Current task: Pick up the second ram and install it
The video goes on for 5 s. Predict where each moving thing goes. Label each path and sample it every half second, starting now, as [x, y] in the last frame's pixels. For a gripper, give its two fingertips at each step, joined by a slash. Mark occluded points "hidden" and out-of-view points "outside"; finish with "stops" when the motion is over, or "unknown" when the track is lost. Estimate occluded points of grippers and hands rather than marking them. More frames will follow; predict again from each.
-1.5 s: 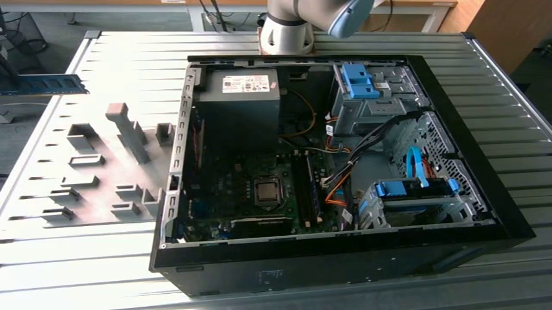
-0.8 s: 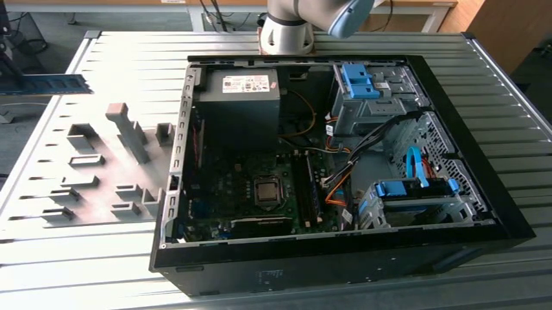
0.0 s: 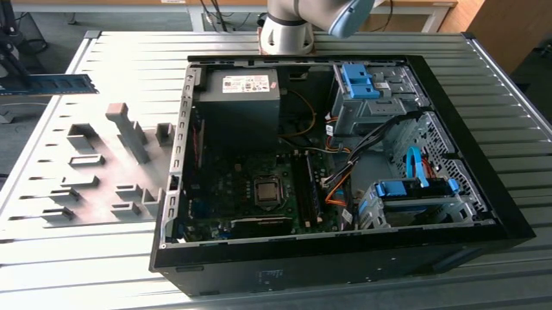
blue RAM stick: [26, 84] [31, 84] [35, 84] [40, 84] [45, 84] [50, 84] [57, 84] [65, 84] [74, 84] [79, 84] [83, 84]
gripper: [27, 88]/[25, 91] [31, 88]/[29, 91] [36, 88]/[35, 91] [41, 88]/[40, 91] [46, 88]/[44, 91] [51, 88]/[50, 91] [58, 88]/[57, 91] [67, 88]/[66, 91] [76, 88]/[75, 91] [81, 88]/[80, 90] [84, 88]/[83, 90]

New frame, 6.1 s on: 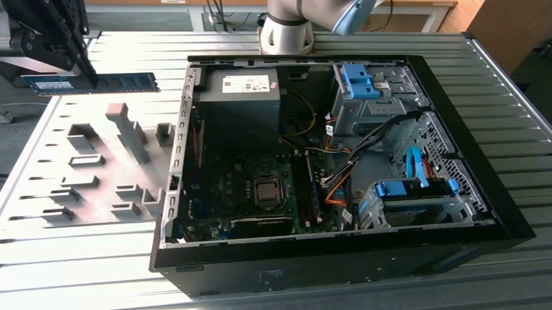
blue RAM stick: [91, 84] [94, 84] [98, 84] [103, 83] [109, 83] [115, 83] [121, 83] [127, 83] [134, 83] [141, 83] [143, 82]
gripper: [92, 88]/[91, 90] [95, 88]/[94, 90] [99, 88]/[98, 90] [102, 88]/[101, 90] [105, 88]/[104, 90] [110, 87]/[109, 90] [119, 87]/[118, 90] [129, 87]/[129, 90] [134, 87]/[133, 90] [140, 87]/[139, 90] [142, 87]/[142, 90]

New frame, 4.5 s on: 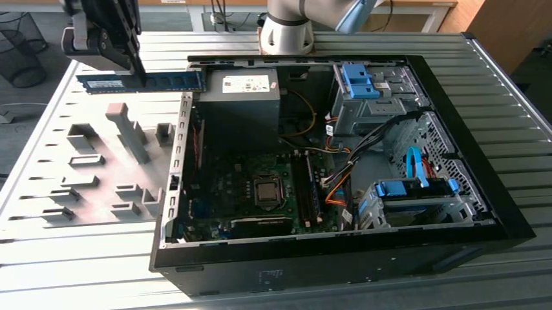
blue RAM stick: [141, 83] [143, 82] [146, 82] [149, 82] [156, 82] [170, 83] [184, 85] [198, 86] [216, 88] [236, 91] [255, 94]
gripper: [140, 87]/[139, 90] [142, 87]/[142, 90] [146, 87]/[145, 90] [148, 87]/[147, 90] [151, 87]/[150, 90] [157, 87]/[156, 90] [173, 88]/[173, 91] [193, 90]/[193, 93] [213, 93]/[213, 96] [232, 96]/[232, 99] [251, 99]/[251, 102]

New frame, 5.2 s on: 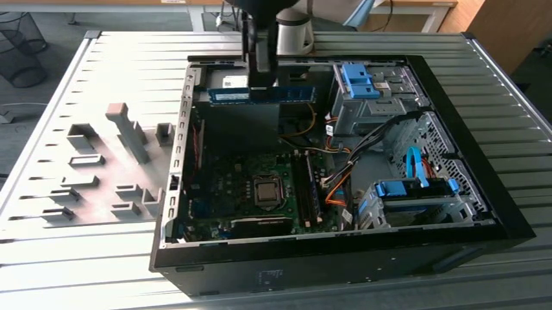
blue RAM stick: [262, 95] [276, 97] [291, 99] [305, 102] [319, 104] [320, 104] [320, 105] stops
gripper: [258, 101]/[258, 103] [276, 104]/[276, 106] [292, 107]/[293, 109] [309, 109]/[309, 112] [313, 109]/[314, 112] stops

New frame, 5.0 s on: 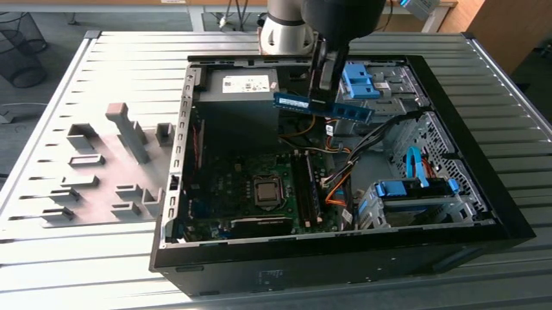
blue RAM stick: [323, 108] [323, 109] [323, 111] [323, 113] [323, 115] [322, 117] [322, 119] [321, 121] [321, 124] [320, 128] [320, 131]
gripper: [315, 111]/[315, 114] [316, 113]/[315, 115] [316, 113]/[315, 116] [316, 115]/[315, 117] [316, 117]/[314, 119] [316, 119]/[314, 121] [316, 121]/[314, 123] [316, 123]/[314, 124] [316, 124]/[314, 126] [317, 127]/[314, 128] [316, 130]/[314, 130]

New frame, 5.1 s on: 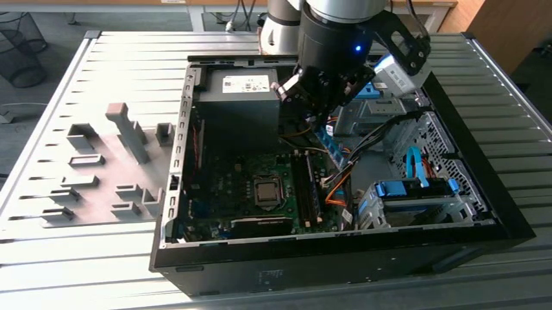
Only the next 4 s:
blue RAM stick: [320, 132] [319, 134] [319, 137] [318, 139] [317, 142] [316, 145] [314, 150] [311, 156] [309, 162]
gripper: [316, 130]/[314, 131] [316, 133]/[314, 133] [316, 135]/[313, 135] [315, 135]/[312, 136] [313, 136]/[311, 137] [313, 137]/[310, 137] [311, 140]/[309, 140] [308, 144]/[305, 144] [306, 147]/[304, 147]

